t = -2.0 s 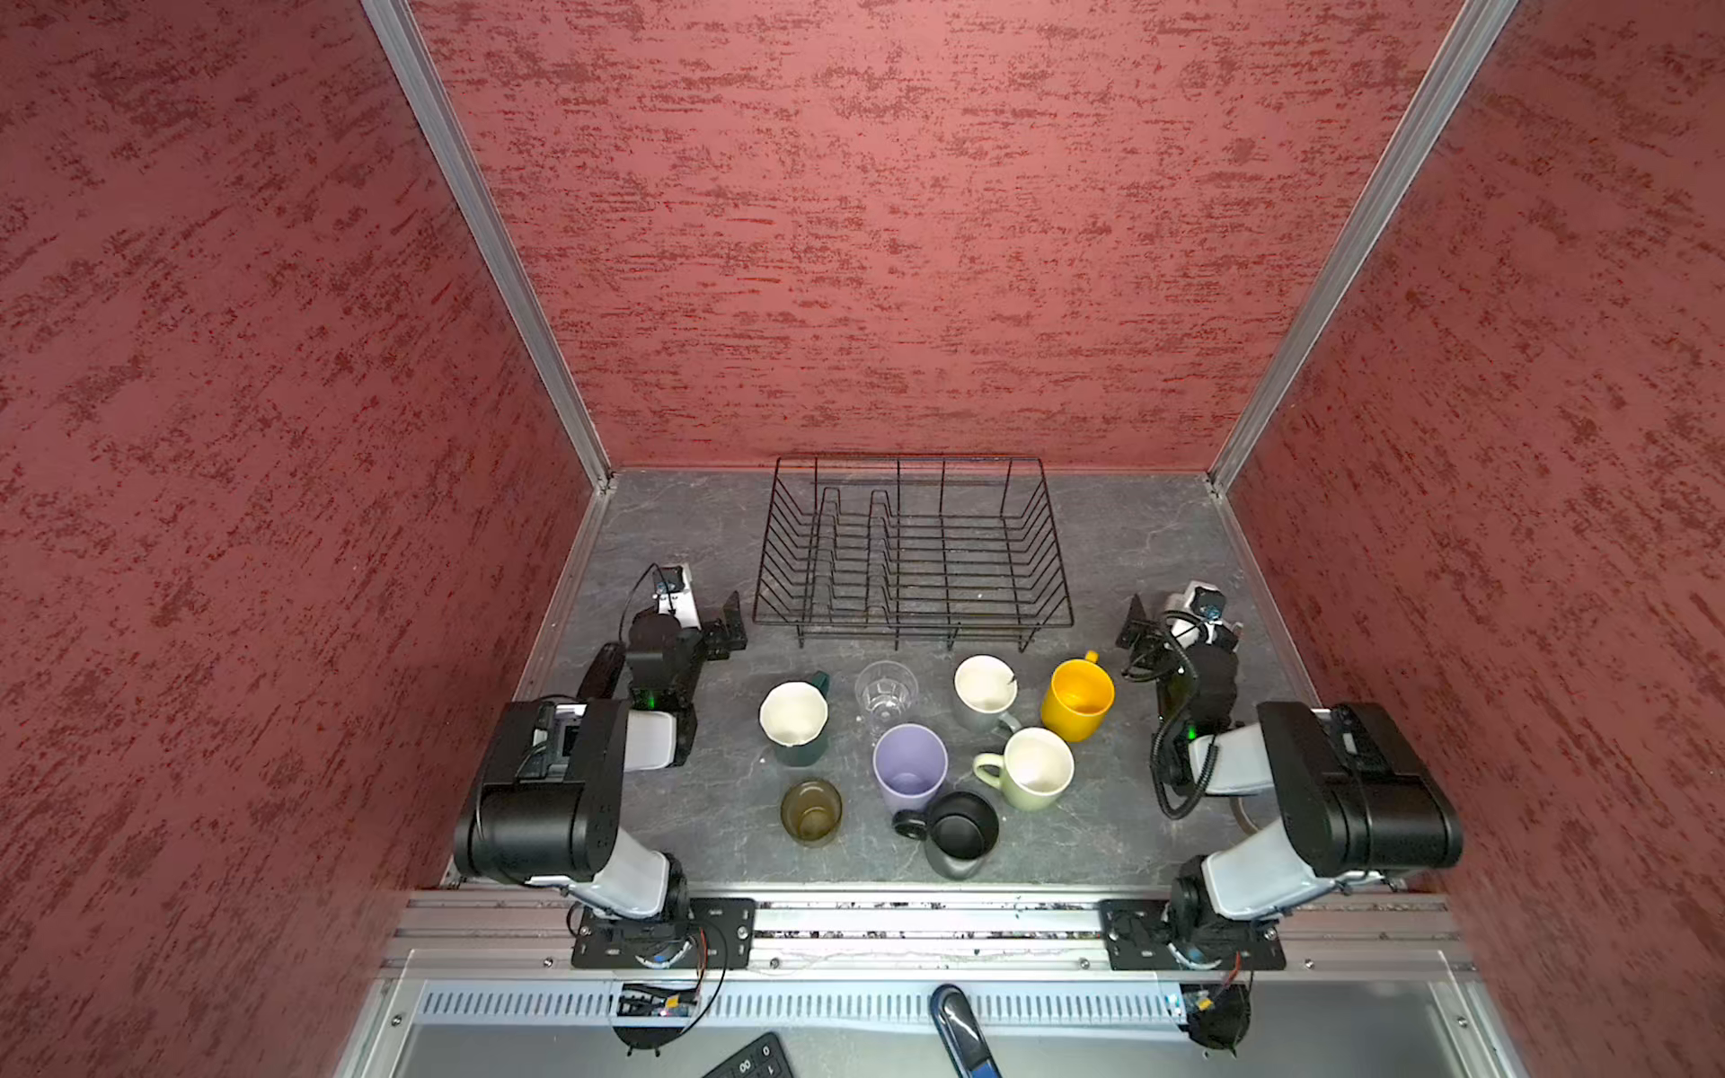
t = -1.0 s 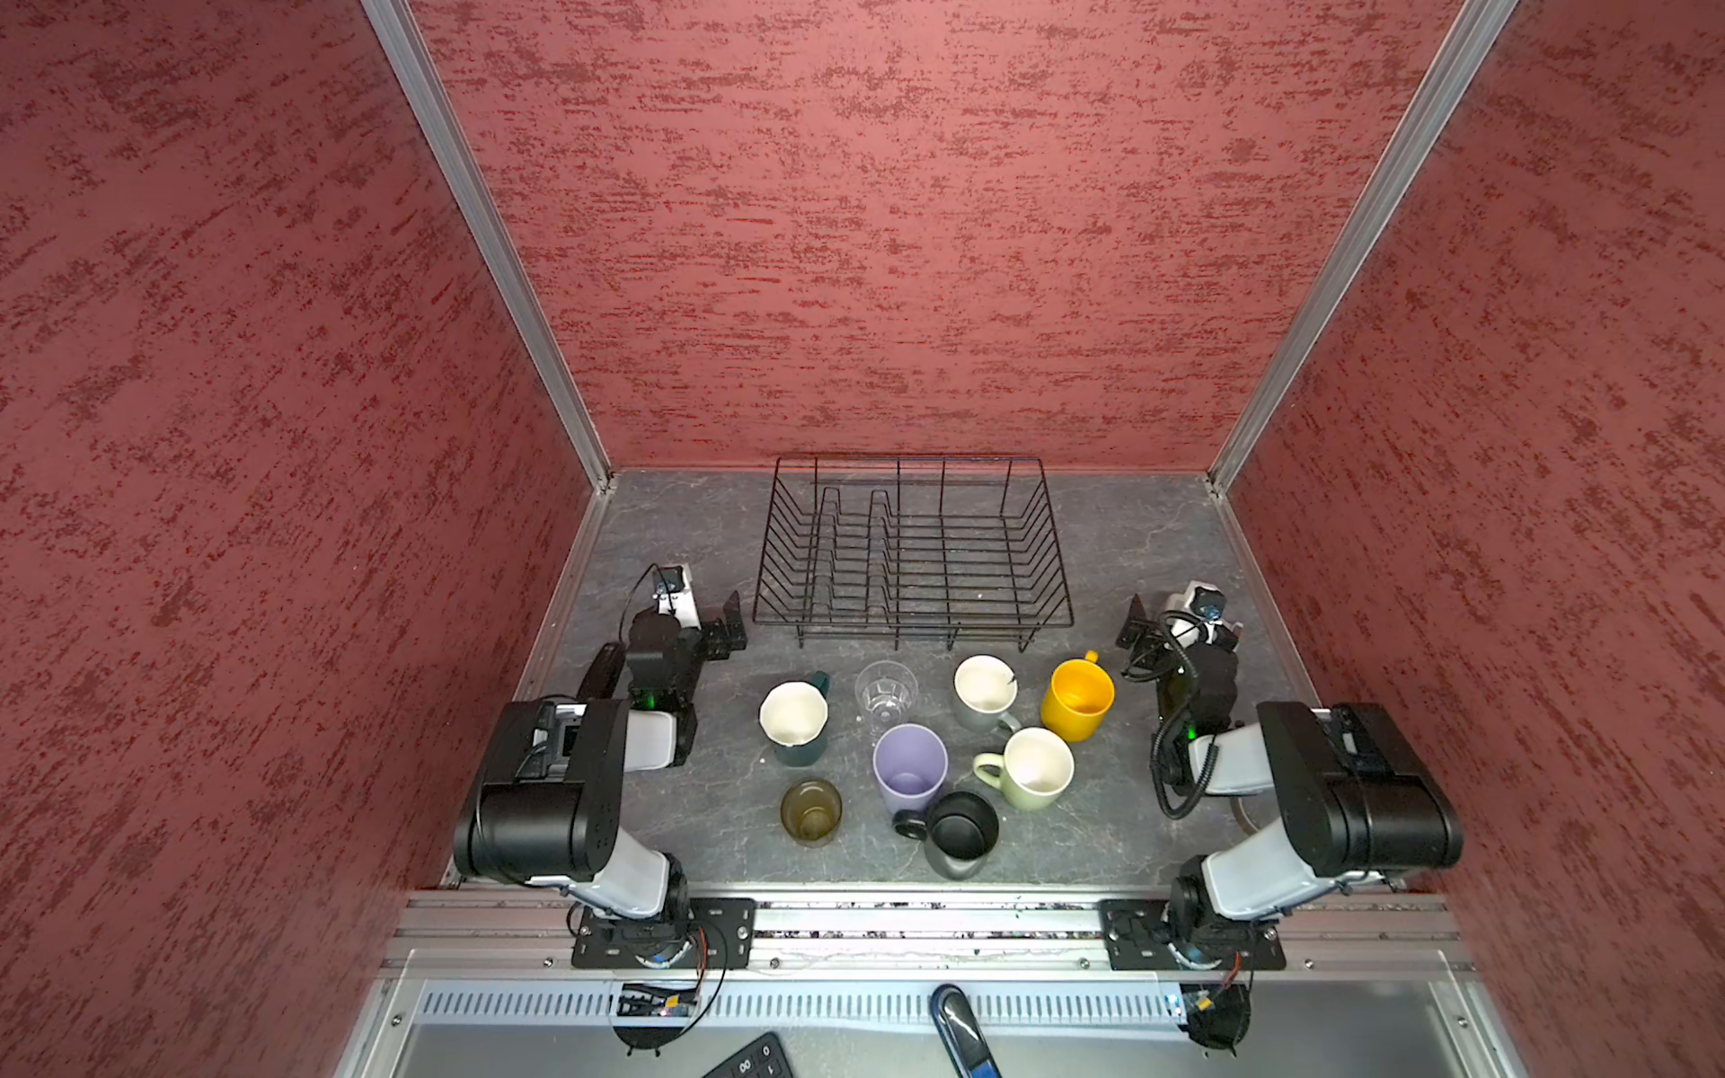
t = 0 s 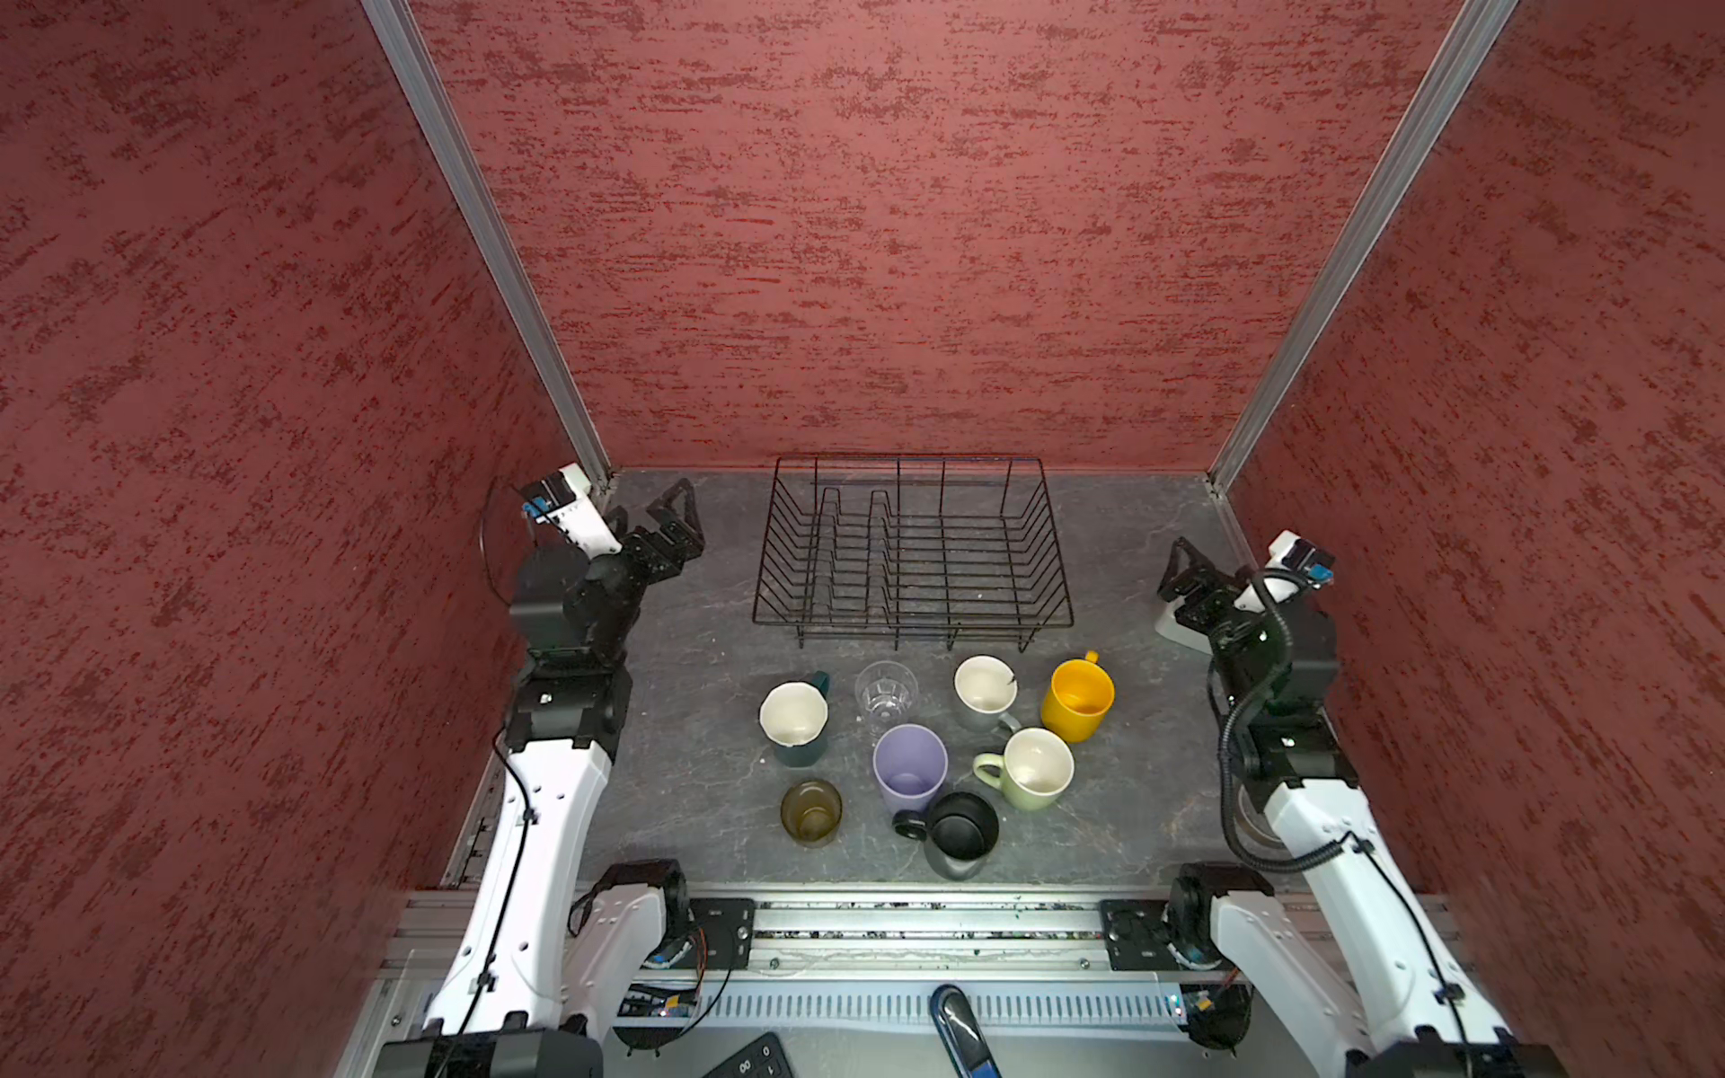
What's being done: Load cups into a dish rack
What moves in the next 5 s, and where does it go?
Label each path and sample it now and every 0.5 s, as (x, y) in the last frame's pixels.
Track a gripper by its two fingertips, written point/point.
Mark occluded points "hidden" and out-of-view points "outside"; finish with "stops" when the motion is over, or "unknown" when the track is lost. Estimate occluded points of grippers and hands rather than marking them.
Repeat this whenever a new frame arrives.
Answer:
yellow mug: (1078, 698) (1078, 698) (1078, 698) (1075, 698) (1075, 698) (1073, 685) (1116, 652) (1096, 587) (1037, 556) (989, 582) (947, 594)
robot's left gripper: (623, 510)/(686, 485) (654, 520)/(713, 499) (635, 520)/(701, 506) (635, 521)/(701, 506) (636, 524)/(702, 509) (635, 524)/(701, 510) (636, 527)/(701, 512) (675, 524)/(729, 516) (831, 561)/(857, 585) (902, 591)/(911, 622) (907, 584)/(911, 617)
robot's right gripper: (1180, 541)/(1238, 568) (1167, 623)/(1218, 647) (1134, 669)/(1169, 687) (1089, 691)/(1122, 704) (1090, 690)/(1111, 697) (1102, 691)/(1107, 692) (1147, 665)/(1153, 667) (1156, 584)/(1161, 586) (1060, 559)/(1063, 559) (1007, 579)/(1009, 577) (962, 590)/(964, 588)

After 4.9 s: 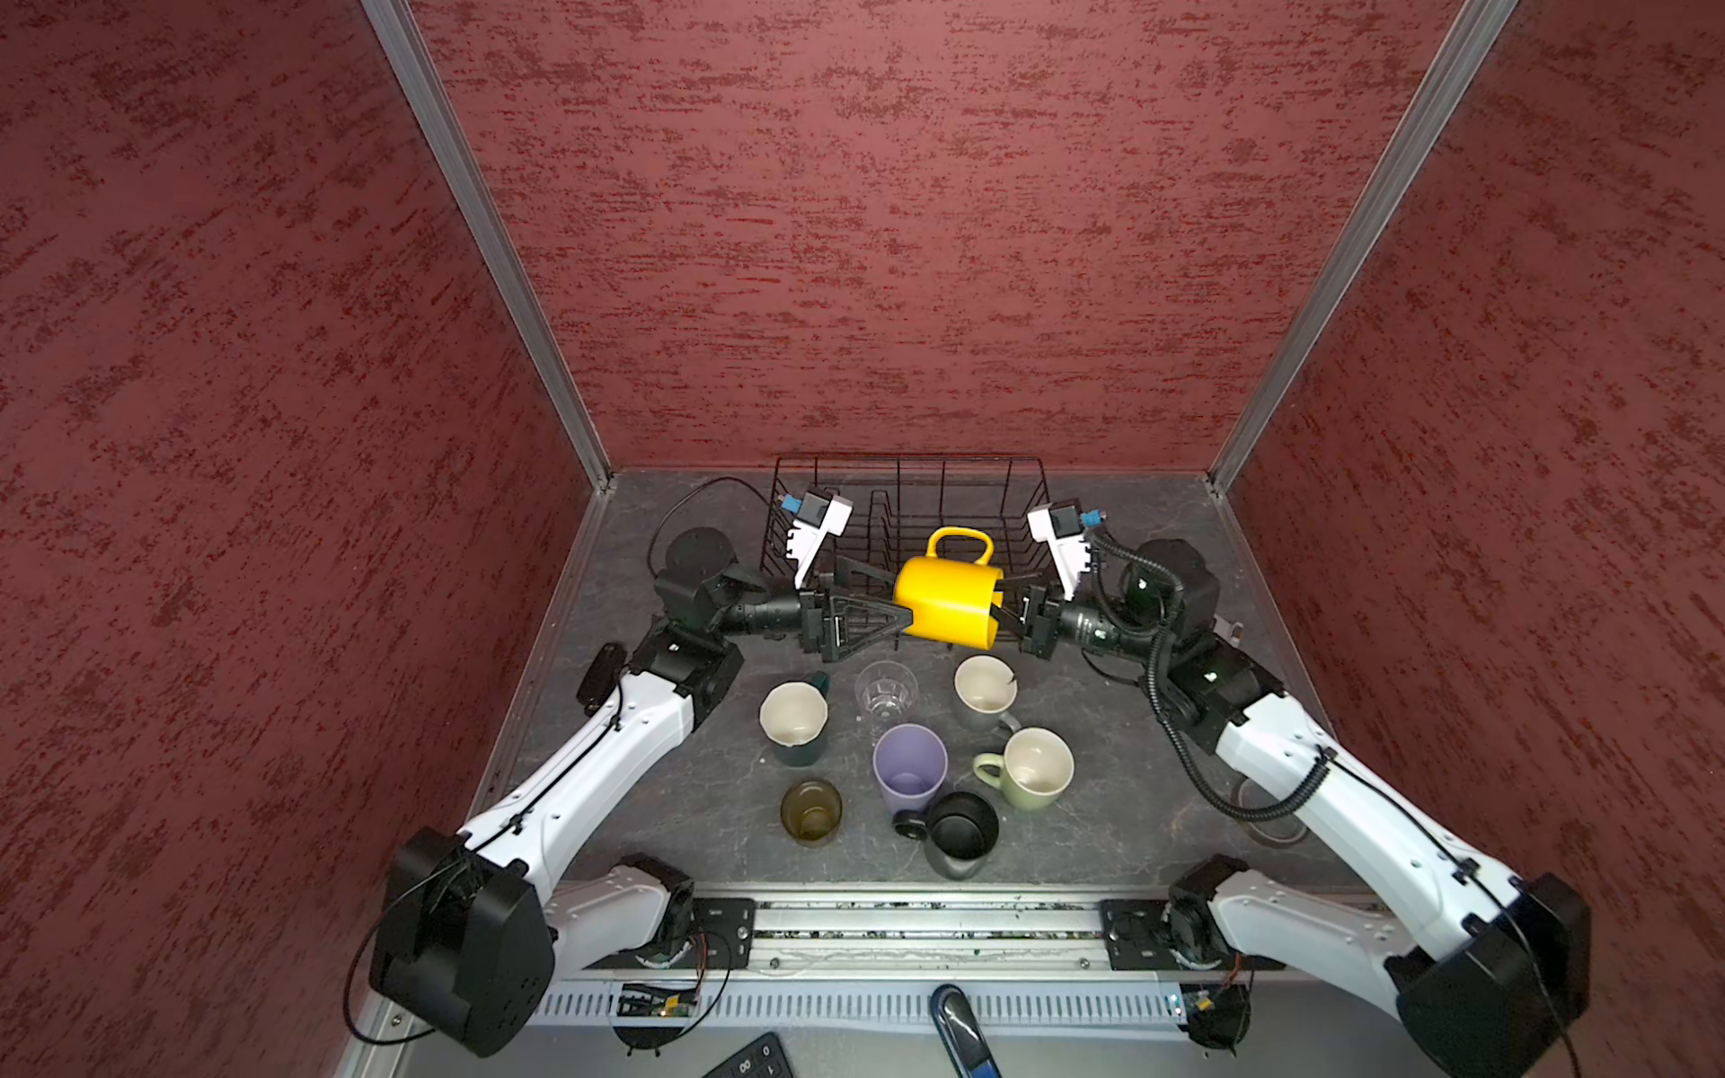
yellow mug: (949, 596) (939, 586) (939, 590) (940, 597) (937, 599) (929, 600) (918, 603) (916, 604) (916, 604) (906, 601) (875, 562)
robot's left gripper: (908, 586)/(911, 619) (900, 573)/(907, 603) (885, 571)/(891, 605) (891, 576)/(895, 605) (901, 582)/(902, 612) (915, 594)/(910, 628) (924, 599)/(918, 629) (928, 603)/(920, 631) (927, 603)/(920, 631) (918, 599)/(913, 627) (859, 556)/(873, 566)
robot's right gripper: (965, 591)/(966, 589) (953, 581)/(956, 580) (979, 580)/(982, 577) (962, 593)/(965, 591) (957, 592)/(959, 589) (945, 592)/(947, 589) (934, 593)/(936, 590) (930, 594)/(931, 591) (929, 594)/(930, 591) (929, 591)/(936, 579) (981, 569)/(1027, 548)

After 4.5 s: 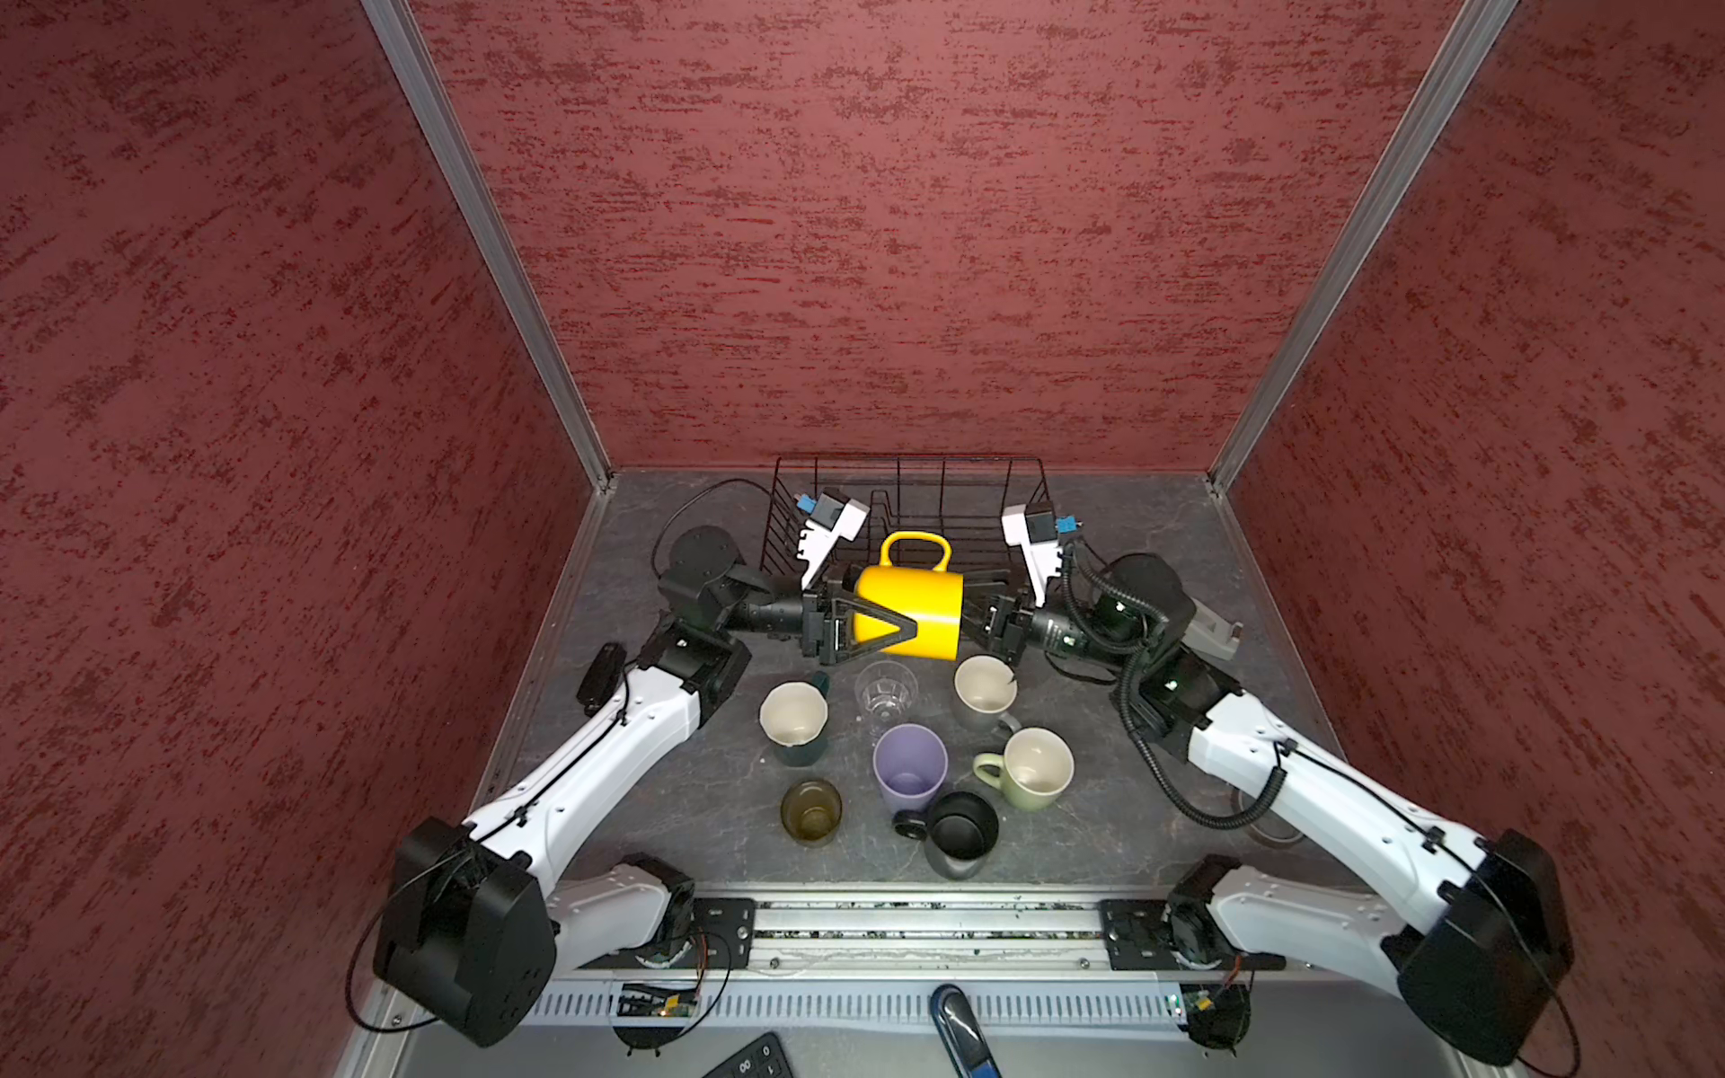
yellow mug: (908, 604) (877, 564) (845, 525) (819, 499) (817, 495) (822, 501) (830, 514) (830, 526) (830, 537) stops
robot's left gripper: (920, 600)/(914, 628) (864, 561)/(875, 573) (811, 516)/(858, 506) (788, 502)/(845, 497) (784, 492)/(841, 484) (800, 505)/(853, 493) (802, 518)/(853, 507) (805, 529)/(855, 519) stops
robot's right gripper: (929, 592)/(935, 580) (973, 573)/(1016, 549) (1017, 576)/(1078, 572) (1016, 590)/(1081, 586) (1010, 591)/(1078, 584) (1004, 597)/(1069, 587) (1000, 604)/(1064, 593) stops

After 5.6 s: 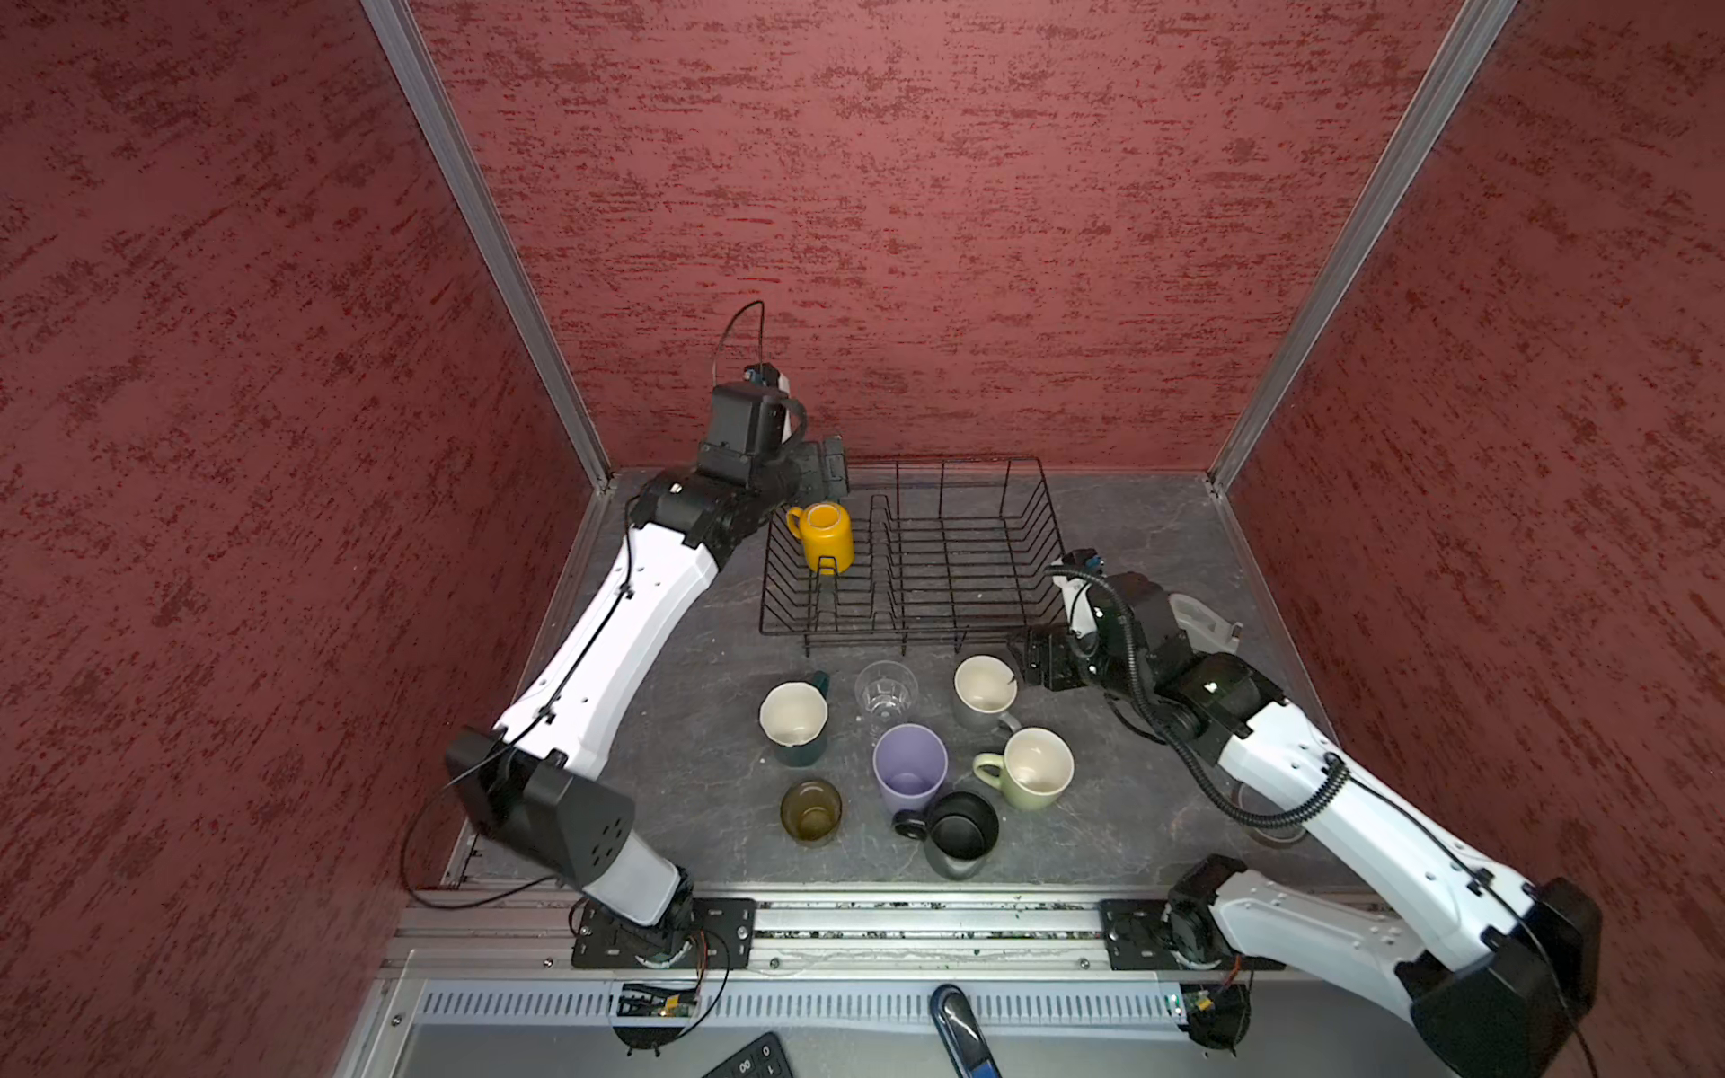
grey mug with white inside: (987, 693) (987, 693) (987, 693) (984, 693) (975, 695) (979, 688) (983, 677) (977, 654) (943, 621) (919, 612) (907, 612)
robot's left gripper: (770, 464)/(843, 457) (695, 474)/(772, 472) (679, 504)/(757, 506) (668, 507)/(746, 507) (668, 510)/(746, 511) (670, 508)/(747, 508) (663, 507)/(740, 503) (677, 522)/(746, 520) (776, 542)/(812, 557) (847, 574)/(860, 618) (880, 580)/(884, 637)
robot's right gripper: (1010, 640)/(1062, 634) (1014, 667)/(1053, 667) (1011, 695)/(1039, 697) (988, 695)/(1010, 696) (976, 689)/(988, 688) (986, 692)/(990, 691) (1001, 674)/(1006, 673) (1008, 651)/(1013, 650) (967, 613)/(971, 612) (939, 603)/(941, 602) (928, 599)/(929, 598)

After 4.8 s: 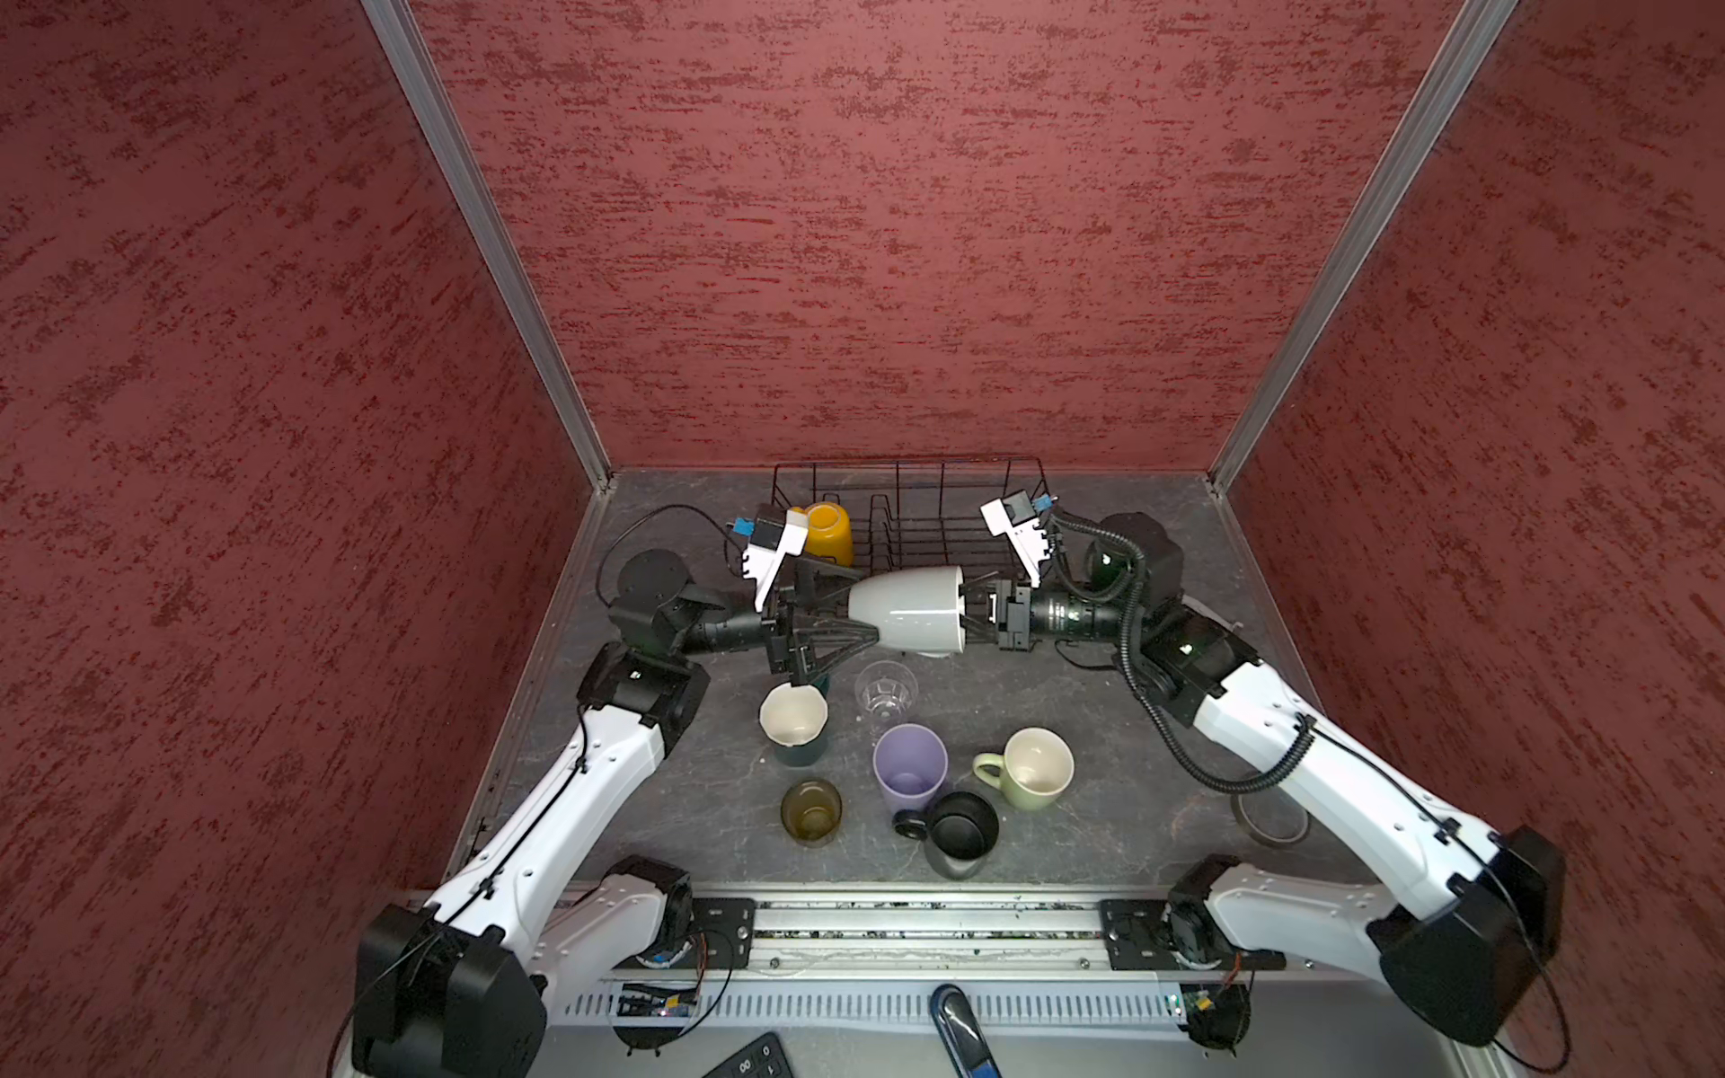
grey mug with white inside: (908, 612) (905, 612) (903, 612) (903, 612) (903, 614) (905, 614) (906, 614) (906, 614) (902, 612) (870, 586) (846, 570)
robot's left gripper: (870, 580)/(876, 634) (893, 585)/(894, 644) (908, 594)/(908, 647) (910, 592)/(910, 641) (907, 579)/(910, 638) (913, 584)/(915, 639) (922, 594)/(920, 650) (923, 592)/(922, 642) (919, 593)/(920, 642) (880, 571)/(892, 617) (819, 537)/(863, 560)
robot's right gripper: (930, 601)/(931, 600) (923, 604)/(924, 603) (919, 603)/(919, 602) (919, 602)/(919, 601) (917, 604)/(917, 603) (917, 604)/(917, 604) (917, 604)/(917, 604) (917, 604)/(917, 603) (918, 602)/(918, 600) (945, 585)/(960, 582) (986, 571)/(1025, 577)

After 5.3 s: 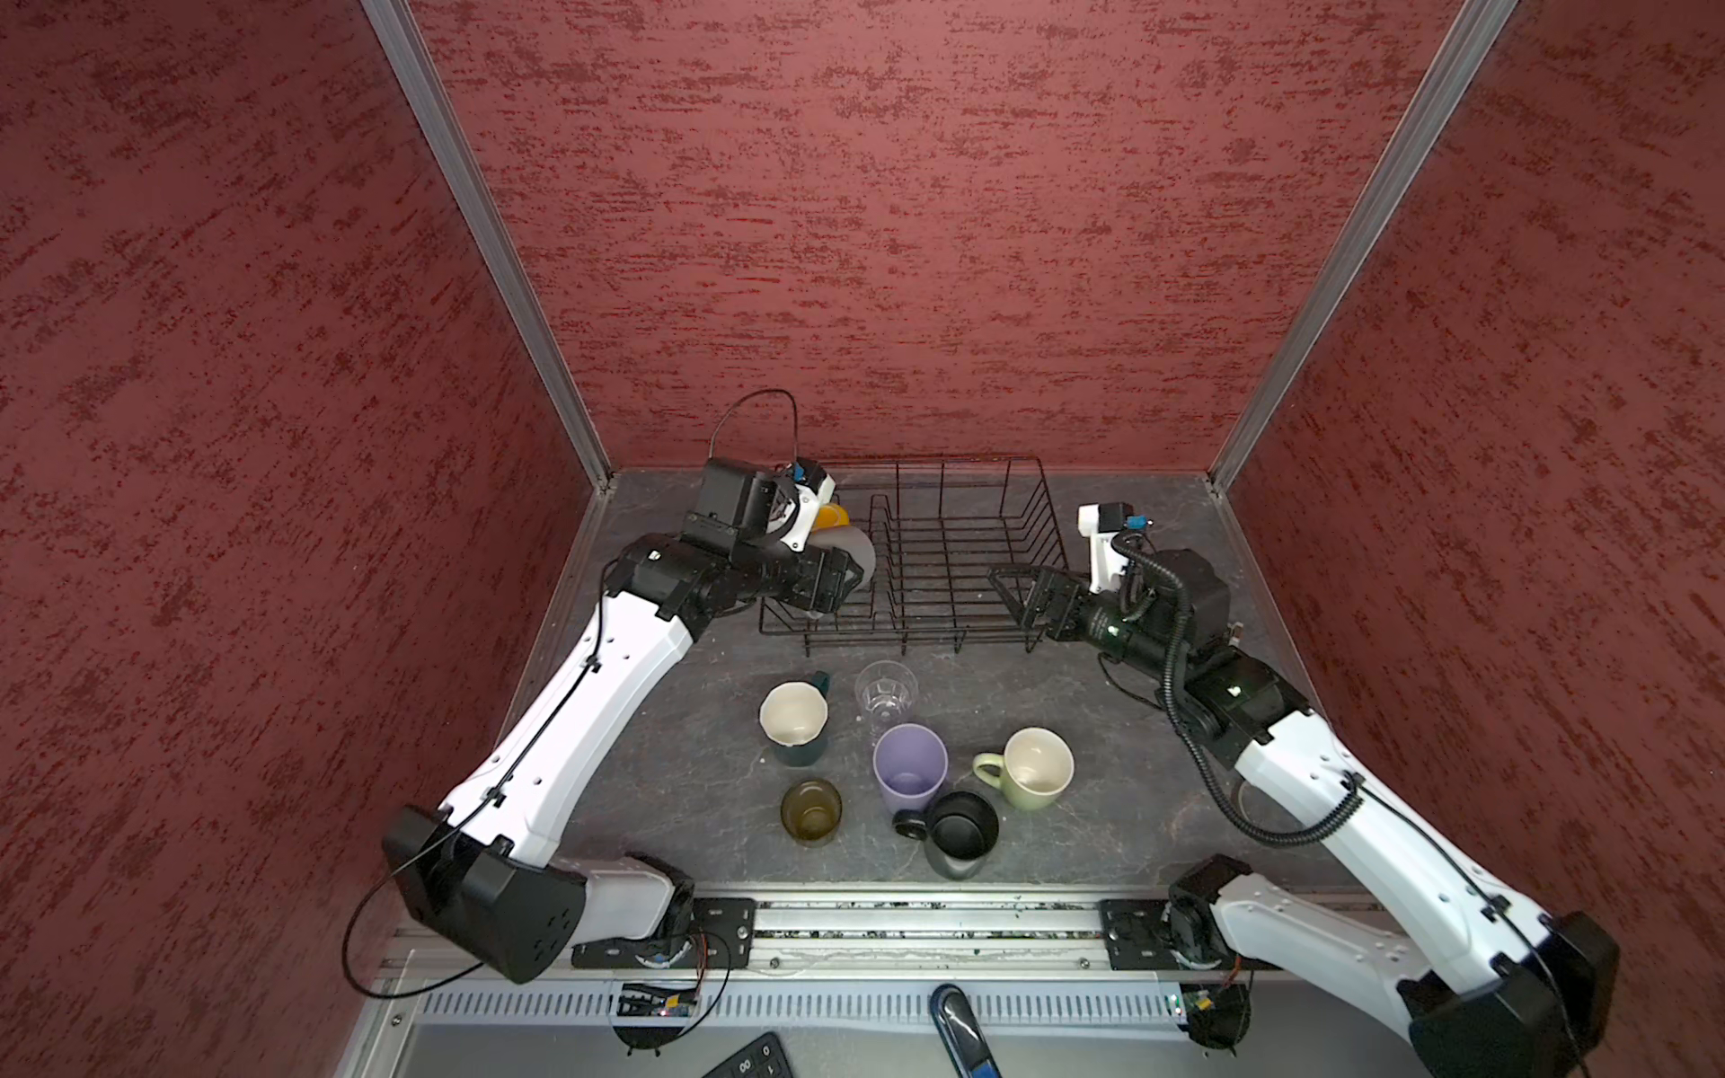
robot's left gripper: (805, 557)/(858, 575) (798, 560)/(850, 589) (800, 544)/(847, 574) (795, 554)/(842, 580) (799, 567)/(844, 592) (799, 573)/(843, 596) (802, 581)/(846, 602) (800, 582)/(846, 606) (796, 583)/(849, 612) (782, 498)/(848, 523) (686, 494)/(760, 500)
robot's right gripper: (992, 570)/(1036, 577) (997, 570)/(1042, 574) (1004, 569)/(1049, 572) (1006, 583)/(1051, 586) (1003, 585)/(1049, 588) (1000, 585)/(1046, 590) (1001, 587)/(1047, 592) (1004, 592)/(1050, 598) (1006, 591)/(1052, 597) (998, 596)/(1044, 597) (974, 648)/(1016, 643)

